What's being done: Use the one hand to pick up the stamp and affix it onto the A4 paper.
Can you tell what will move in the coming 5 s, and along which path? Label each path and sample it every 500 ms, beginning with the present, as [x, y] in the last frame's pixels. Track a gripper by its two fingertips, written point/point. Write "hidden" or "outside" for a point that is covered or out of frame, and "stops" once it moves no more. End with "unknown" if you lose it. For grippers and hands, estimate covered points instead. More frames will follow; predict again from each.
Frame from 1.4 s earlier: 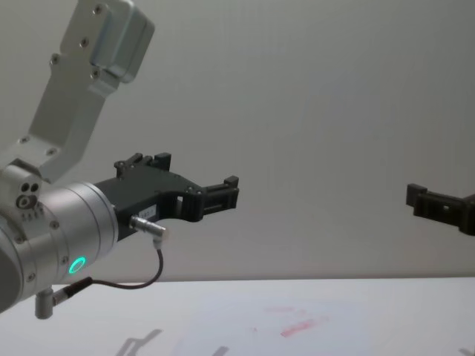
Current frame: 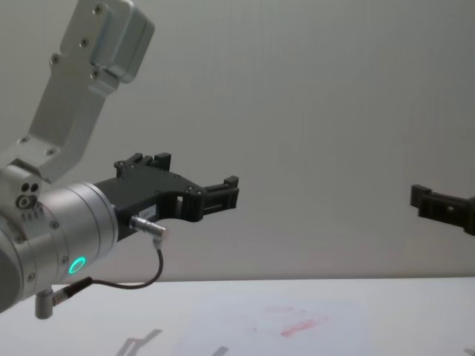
wooden stamp: hidden hidden hidden hidden [469, 355] [470, 355] [473, 352] [451, 313] [379, 306] [296, 309] [289, 332]
right gripper: [415, 195]/[474, 180] outside outside outside outside outside outside [425, 292]/[450, 286] [360, 295]/[385, 288] [280, 298]/[304, 291] [274, 327]/[296, 322]

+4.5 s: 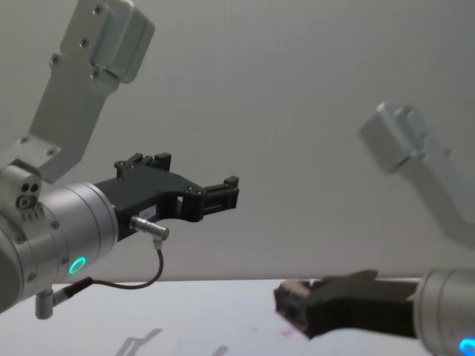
wooden stamp: [296, 309] [289, 332] [281, 355] [292, 342] [358, 290] [454, 288] hidden hidden hidden hidden [472, 350]
right gripper: [280, 298]/[304, 291] [274, 327]/[296, 322] [267, 355]/[289, 354] [276, 333]/[300, 327] [340, 278]/[365, 273] outside outside outside outside outside outside

